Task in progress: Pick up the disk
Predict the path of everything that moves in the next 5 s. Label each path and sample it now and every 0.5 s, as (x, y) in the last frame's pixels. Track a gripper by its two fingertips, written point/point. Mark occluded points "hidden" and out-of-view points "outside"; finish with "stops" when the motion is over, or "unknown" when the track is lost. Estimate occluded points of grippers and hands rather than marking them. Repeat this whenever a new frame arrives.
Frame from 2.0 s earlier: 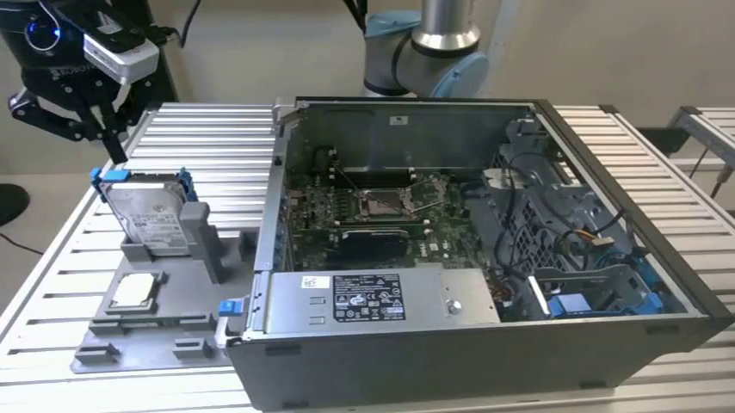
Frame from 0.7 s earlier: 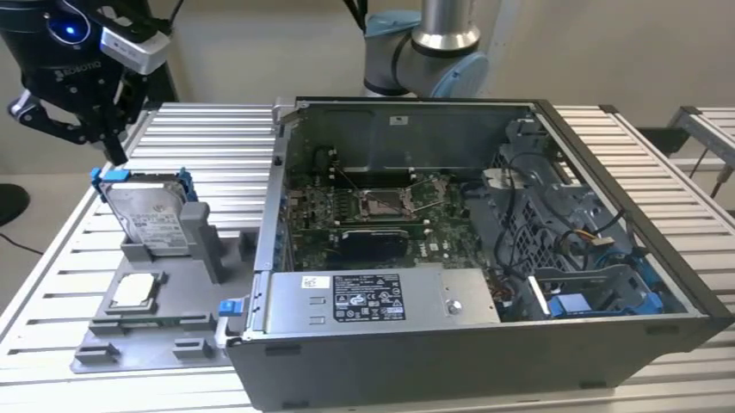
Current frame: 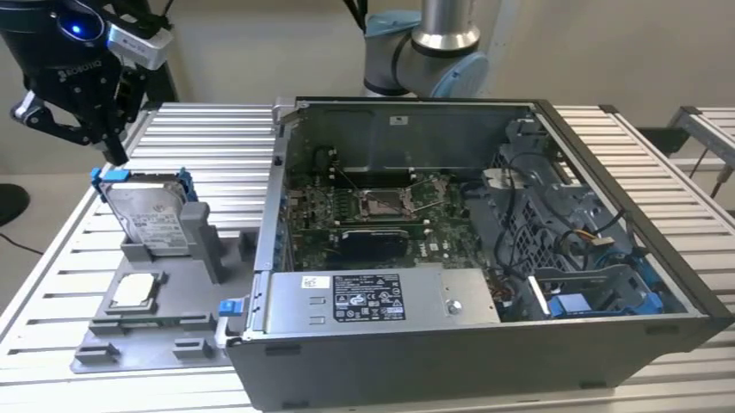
black robot gripper: (117, 163)/(123, 159) (117, 163)/(122, 159) (117, 163)/(122, 159) (117, 163)/(121, 159) (117, 163)/(121, 159) (117, 163)/(121, 159) (115, 163)/(119, 159) (111, 163)/(115, 159) (109, 163)/(112, 159) (107, 163)/(110, 159) (103, 167)/(114, 156)

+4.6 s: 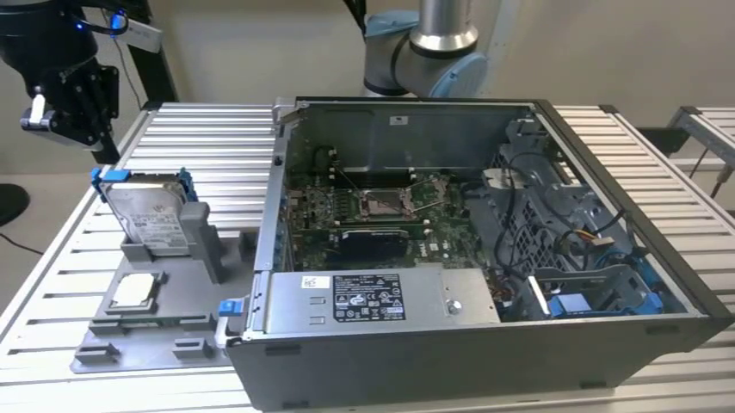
black robot gripper: (107, 163)/(110, 159) (102, 169)/(114, 155) (100, 173)/(117, 154) (101, 176)/(118, 154) (104, 181)/(121, 159) (105, 186)/(123, 163) (107, 189)/(124, 165) (109, 192)/(126, 167) (111, 195)/(128, 170) (113, 199)/(130, 174) (116, 203)/(132, 178)

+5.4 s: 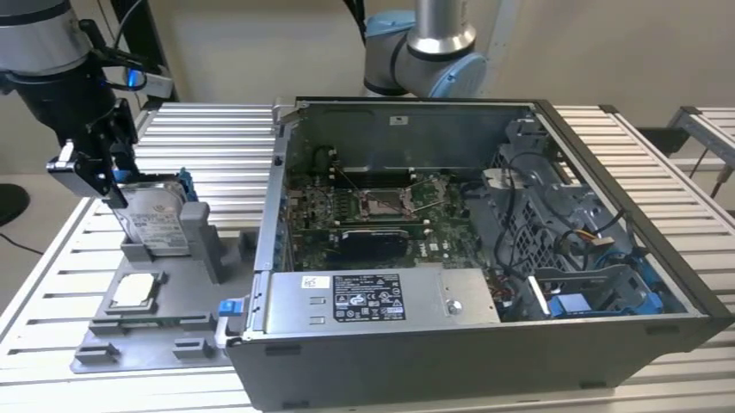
black robot gripper: (118, 206)/(134, 181) (120, 209)/(136, 183) (122, 211)/(137, 185) (124, 213)/(139, 188) (125, 215)/(140, 189) (125, 215)/(140, 189) (125, 215)/(140, 189) (126, 213)/(139, 192) (128, 211)/(136, 197) stops

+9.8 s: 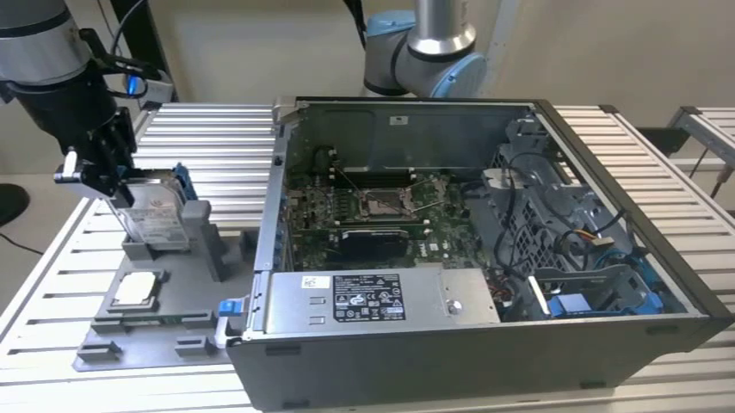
hard disk in blue caddy: (149, 208) (147, 203) (144, 195) (140, 185) (136, 173) (131, 159) (124, 144) (117, 127) (109, 111) (101, 93) (92, 72)
black robot gripper: (123, 206)/(131, 195) (120, 201)/(128, 190) (116, 193)/(124, 182) (109, 181)/(117, 170) (102, 167)/(111, 157) (94, 151)/(103, 141) (84, 134)/(93, 124) (73, 116)/(83, 105) (63, 97)/(73, 87) (52, 77)/(63, 68) (37, 50)/(49, 42)

